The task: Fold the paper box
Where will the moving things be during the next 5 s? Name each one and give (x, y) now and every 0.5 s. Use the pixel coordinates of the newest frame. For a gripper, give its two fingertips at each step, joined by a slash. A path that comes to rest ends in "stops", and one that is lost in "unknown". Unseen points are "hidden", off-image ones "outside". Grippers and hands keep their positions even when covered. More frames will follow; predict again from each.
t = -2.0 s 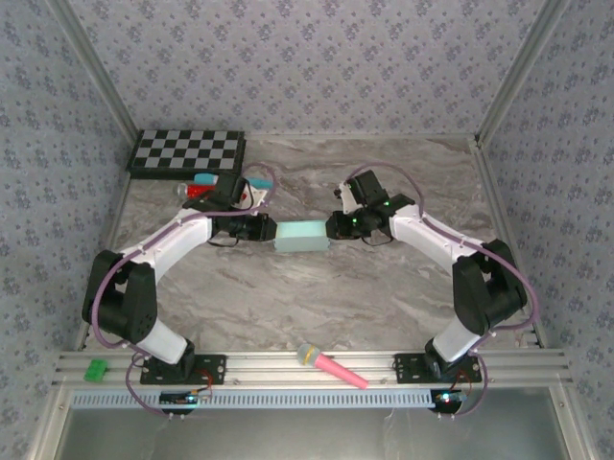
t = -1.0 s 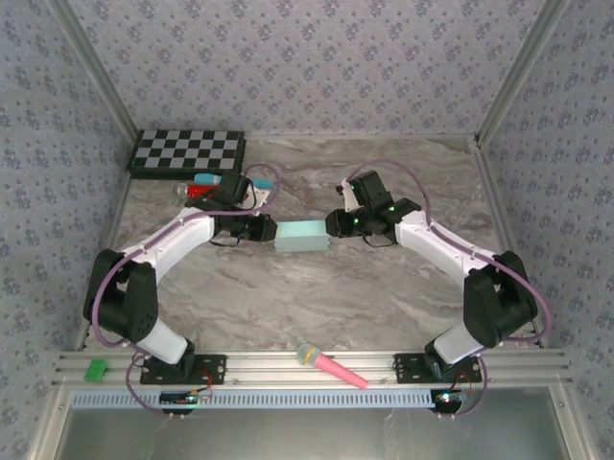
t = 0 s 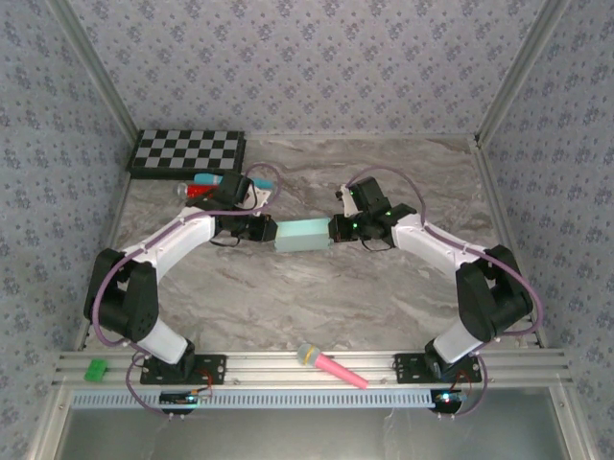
robot's left gripper: (271, 234)/(274, 234) (269, 235)/(275, 235) (266, 230)/(277, 231) (263, 218)/(278, 220) (264, 219)/(280, 220) (265, 221)/(280, 222) (267, 222)/(280, 223) (268, 226)/(279, 226) (267, 228)/(279, 228) (259, 221)/(275, 221) (263, 226)/(276, 226)
robot's right gripper: (331, 232)/(332, 232) (330, 232)/(336, 231) (330, 229)/(337, 228) (330, 217)/(340, 217) (325, 210)/(335, 210) (324, 215)/(333, 215) (324, 216)/(333, 216) (323, 219)/(331, 219) stops

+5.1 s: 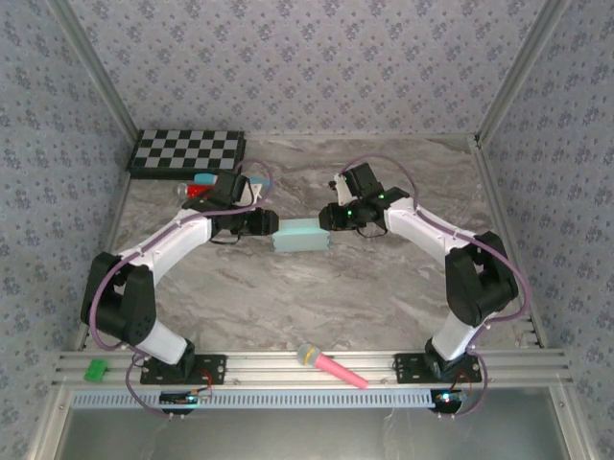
robot's left gripper: (263, 226)/(275, 226) (263, 228)/(275, 228) (264, 230)/(275, 230) (263, 231)/(275, 231) (263, 231)/(275, 231) (261, 229)/(274, 230) (256, 213)/(284, 222) (282, 207)/(296, 234) (291, 215)/(296, 242) (293, 221)/(296, 238) (294, 221)/(296, 233)
robot's right gripper: (322, 224)/(331, 223) (322, 225)/(331, 224) (322, 226)/(332, 224) (323, 226)/(333, 224) (324, 227)/(333, 225) (325, 226)/(335, 224) (337, 223)/(350, 221) (356, 235)/(369, 234) stops

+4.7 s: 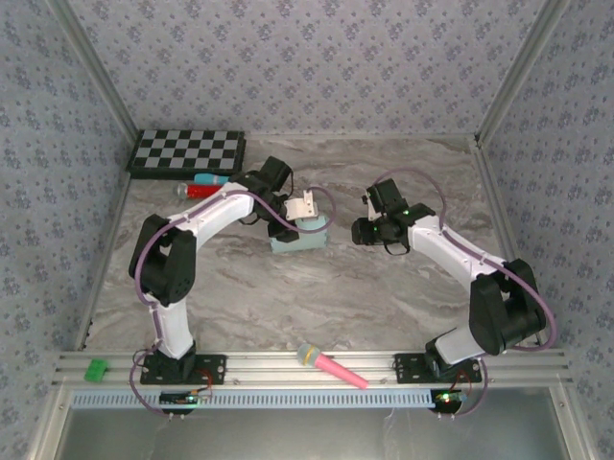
mint green paper box: (298, 234) (296, 224) (301, 217) (304, 214) (307, 218) (308, 222) stops
robot's left gripper: (293, 223)/(295, 236) (290, 213)/(293, 226) (294, 208)/(297, 221) (303, 208)/(307, 221) (306, 215)/(310, 230) (306, 219)/(311, 240) (305, 217)/(314, 247) (285, 194)/(309, 220) (204, 197)/(240, 201) (157, 225)/(192, 219) (170, 220)/(203, 218)
robot's right gripper: (358, 235)/(371, 235) (361, 237)/(374, 237) (380, 237)/(393, 239) (381, 236)/(394, 239) (381, 237)/(394, 240) (381, 236)/(394, 239) (381, 237)/(394, 240) (380, 238)/(393, 240) (387, 235)/(403, 239) (414, 225)/(435, 229) (416, 219)/(438, 220)

